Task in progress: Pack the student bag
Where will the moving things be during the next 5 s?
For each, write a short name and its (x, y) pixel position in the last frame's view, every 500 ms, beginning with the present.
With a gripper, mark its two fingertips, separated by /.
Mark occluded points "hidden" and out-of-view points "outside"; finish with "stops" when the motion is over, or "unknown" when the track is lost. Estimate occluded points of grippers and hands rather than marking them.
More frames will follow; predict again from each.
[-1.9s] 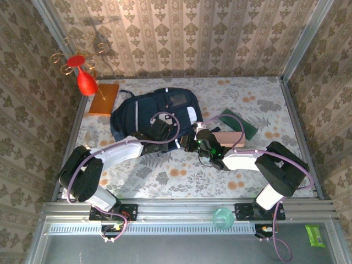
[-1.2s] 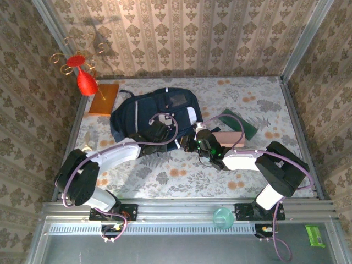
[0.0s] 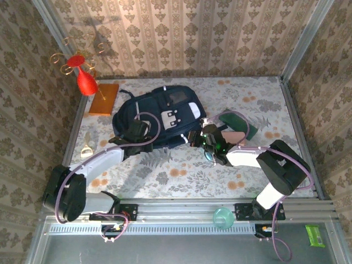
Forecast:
navy blue backpack: (158, 117) (158, 115) (158, 114) (159, 114) (159, 114) (161, 114) (162, 115) (164, 115) (166, 115) (168, 116) (170, 117)
left gripper: (152, 145)/(152, 147) (152, 145)/(152, 147) (153, 145)/(153, 147) (153, 147)/(153, 149) (154, 148)/(154, 150) (153, 149)/(153, 151) (155, 149)/(155, 151) stops
right gripper: (188, 137)/(188, 139) (191, 127)/(191, 129) (187, 126)/(187, 129) (173, 127)/(172, 135) (174, 128)/(174, 132) (180, 126)/(180, 129) (183, 122)/(183, 128) (185, 119)/(185, 128) (177, 129)/(176, 138) (179, 136)/(179, 141) (183, 137)/(183, 141)

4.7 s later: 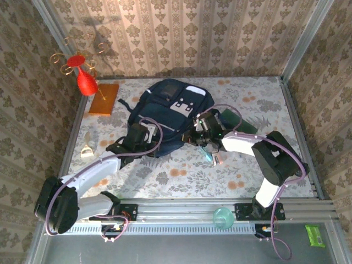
navy blue backpack: (169, 116) (171, 117) (173, 118) (175, 119) (175, 120) (171, 118) (171, 118) (171, 118) (168, 116) (164, 114) (163, 114)
right gripper: (183, 137)/(183, 140) (183, 138)/(182, 142) (182, 138)/(182, 144) (183, 139)/(182, 145) (193, 139)/(193, 141) (200, 129)/(200, 132) (196, 132)/(195, 141) (190, 139)/(190, 144) (195, 133)/(195, 136) (198, 122)/(198, 129) (192, 128)/(192, 137)

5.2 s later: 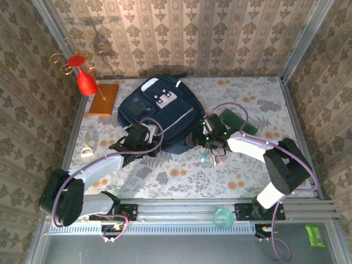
left gripper: (158, 147)/(158, 150) (154, 145)/(154, 147) (149, 140)/(149, 142) (144, 134)/(144, 137) (148, 132)/(147, 136) (163, 128)/(160, 137) (189, 128)/(184, 136) (191, 131)/(186, 138) (189, 135)/(187, 138) (186, 130)/(184, 132) (174, 122)/(173, 124)
right gripper: (188, 135)/(187, 144) (192, 135)/(192, 140) (196, 135)/(196, 138) (197, 135)/(197, 138) (197, 136)/(197, 138) (196, 137)/(196, 140) (196, 141)/(196, 144) (196, 141)/(196, 144) (195, 141)/(195, 144) (194, 141)/(194, 144) (192, 140)/(192, 145)

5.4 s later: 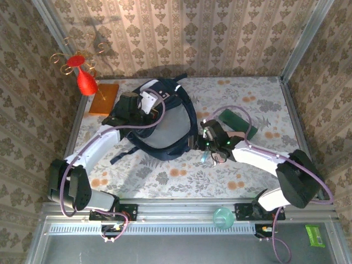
pink pencil case: (227, 139) (224, 138) (221, 137) (217, 137) (215, 136) (215, 136) (215, 136) (214, 131) (213, 127) (208, 125) (210, 125)
right gripper: (189, 137)/(189, 147) (201, 134)/(200, 143) (214, 130)/(212, 139) (216, 124)/(215, 133) (208, 126)/(207, 135) (207, 136)/(204, 145) (207, 129)/(203, 137) (206, 122)/(202, 130) (205, 115)/(201, 124) (199, 117)/(197, 127) (202, 117)/(200, 127)

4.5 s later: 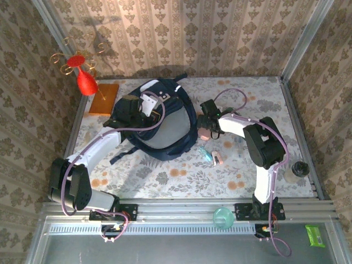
pink pencil case: (208, 125) (210, 125) (212, 124) (213, 125) (203, 124) (177, 122) (165, 119) (161, 116) (158, 114) (156, 113) hidden
left gripper: (157, 115)/(157, 117) (157, 115)/(157, 117) (157, 115)/(157, 118) (157, 115)/(157, 117) (157, 112)/(156, 115) (155, 106)/(155, 108) (154, 101)/(154, 103) (153, 98)/(153, 100) stops
right gripper: (199, 117)/(197, 127) (202, 117)/(200, 127) (205, 118)/(202, 128) (206, 119)/(204, 128) (196, 119)/(195, 127) (172, 115)/(170, 124) (160, 112)/(158, 121) (158, 109)/(156, 119) (157, 110)/(155, 119) (157, 111)/(155, 121) (181, 112)/(181, 122)

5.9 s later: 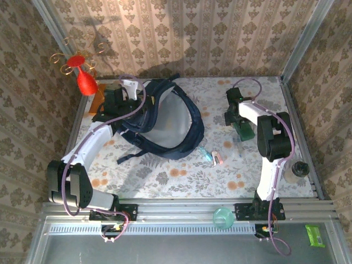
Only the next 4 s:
dark green flat case: (239, 123) (236, 118) (233, 112) (183, 120) (170, 116) (169, 119) (164, 115) (161, 110) (161, 110)
right gripper: (225, 114)/(227, 125) (225, 109)/(226, 119) (225, 104)/(225, 114) (177, 109)/(176, 119) (164, 106)/(162, 115) (164, 109)/(162, 118) (163, 106)/(160, 115) (160, 103)/(158, 112) (172, 109)/(170, 119)

